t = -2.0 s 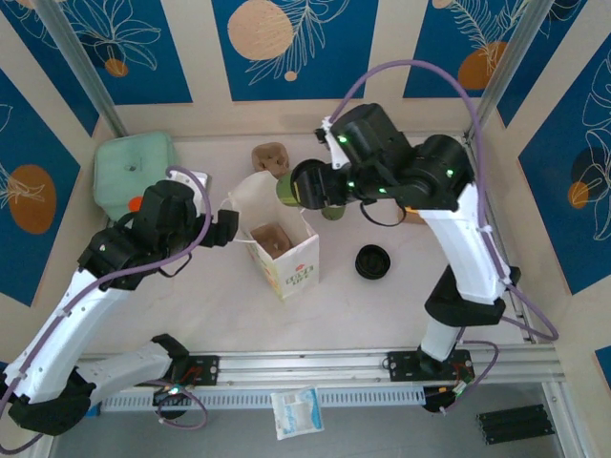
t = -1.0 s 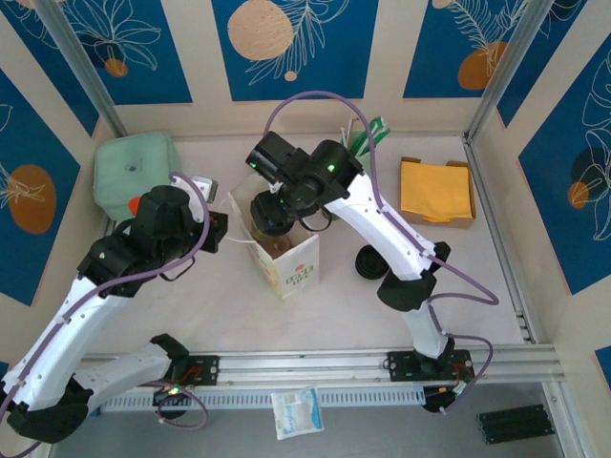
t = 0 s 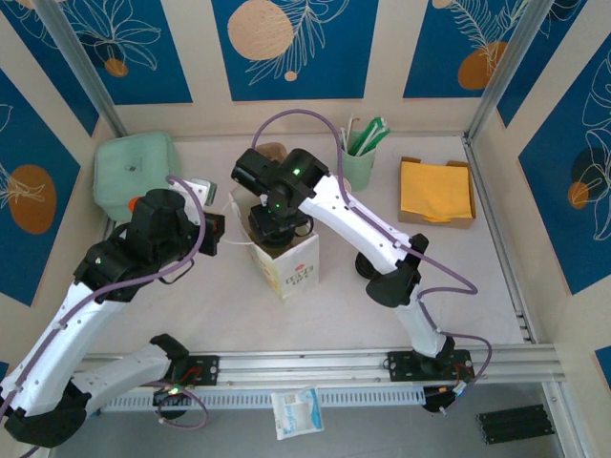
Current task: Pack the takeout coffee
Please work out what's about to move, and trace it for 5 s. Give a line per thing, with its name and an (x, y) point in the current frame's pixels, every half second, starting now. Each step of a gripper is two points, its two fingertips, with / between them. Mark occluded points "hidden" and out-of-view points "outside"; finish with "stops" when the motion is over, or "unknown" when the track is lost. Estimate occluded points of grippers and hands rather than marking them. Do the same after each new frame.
robot's right gripper: (267, 232)/(289, 222) (270, 237)/(291, 227) (270, 243)/(291, 232) (276, 252)/(297, 241) (282, 261)/(302, 250) stops

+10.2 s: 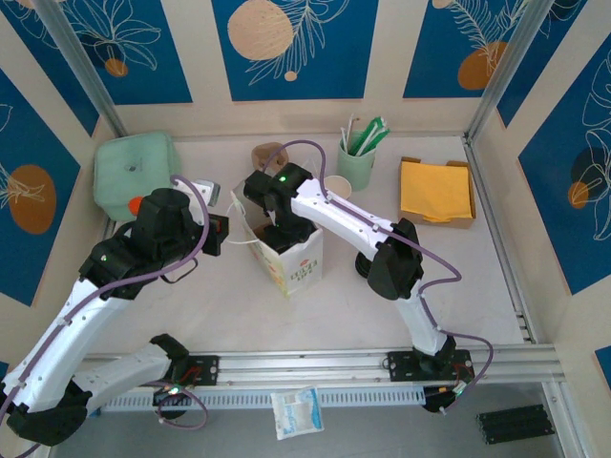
green coffee cup with black lid: hidden hidden hidden hidden (283, 234) (282, 228) (281, 220) (282, 218) (280, 222) (279, 228) (281, 231)
robot's right gripper: (284, 255)/(304, 246) (285, 254)/(305, 245) (286, 252)/(306, 243) (285, 248)/(305, 239) (280, 242)/(300, 233) (272, 221)/(294, 212) (275, 212)/(298, 204) (276, 211)/(298, 203) (273, 216)/(295, 207) (274, 221)/(295, 212) (277, 228)/(298, 219)

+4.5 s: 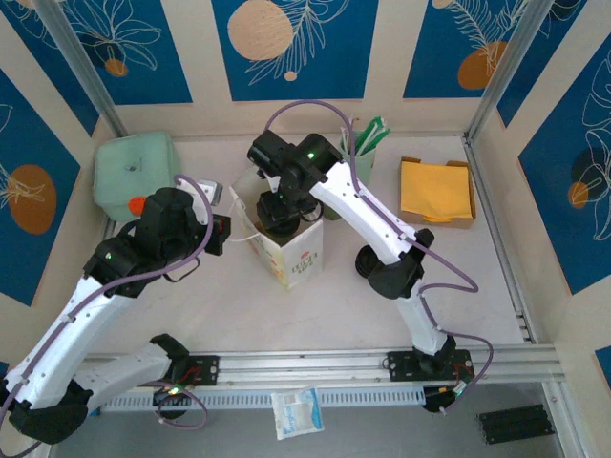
robot's right gripper: (274, 221)/(295, 211) (277, 228)/(298, 219) (281, 234)/(302, 225) (286, 238)/(306, 228) (284, 242)/(304, 232) (287, 243)/(306, 232) (288, 243)/(307, 232) (288, 243)/(308, 232) (290, 242)/(309, 231) (285, 238)/(305, 228) (283, 238)/(303, 228)

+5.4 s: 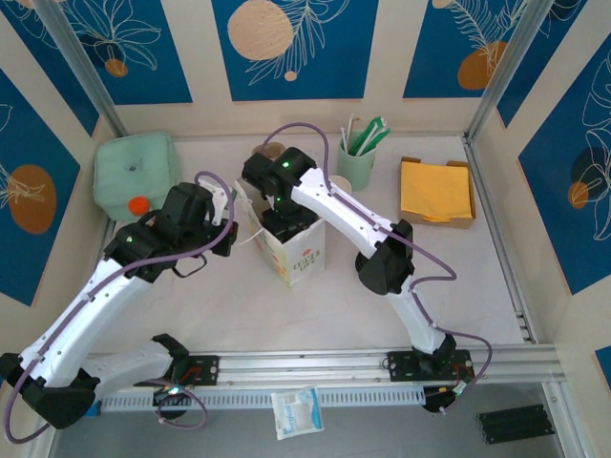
robot's right gripper: (283, 238)/(303, 227) (284, 236)/(304, 227) (284, 236)/(304, 227) (284, 236)/(304, 227) (285, 239)/(304, 229) (291, 243)/(310, 233) stops

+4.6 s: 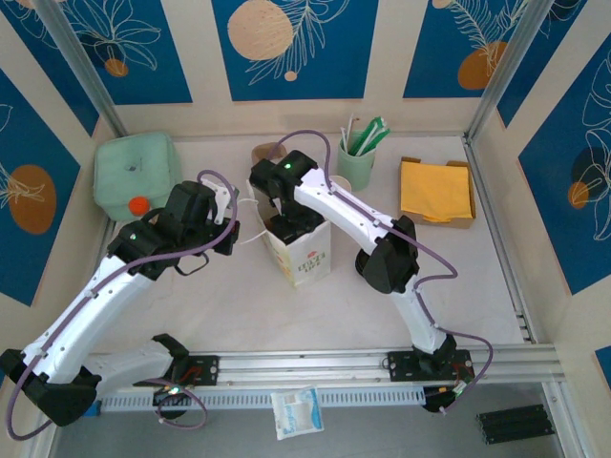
white printed paper bag: (290, 228) (291, 228) (291, 228) (292, 228) (293, 227) (293, 226) (293, 226) (300, 227) (304, 225) stops
brown pulp cup carrier: (285, 232) (286, 232) (287, 232) (287, 232) hidden hidden hidden (297, 230) (302, 230) stops
robot's left gripper: (234, 226)/(235, 226) (235, 226)/(235, 226) (235, 227)/(235, 227) (235, 228)/(236, 228) (236, 226)/(236, 226) (236, 226)/(236, 226) (236, 226)/(237, 226) (238, 224)/(238, 224) (239, 221)/(240, 221) (240, 214)/(241, 215) (242, 213)/(243, 213)
robot's right gripper: (293, 245)/(312, 234) (293, 244)/(312, 234) (295, 243)/(313, 233) (294, 243)/(315, 232) (291, 243)/(316, 229) (285, 239)/(313, 224) (282, 240)/(314, 223) (284, 233)/(318, 218) (291, 240)/(325, 225) (289, 231)/(324, 219) (286, 230)/(321, 221)

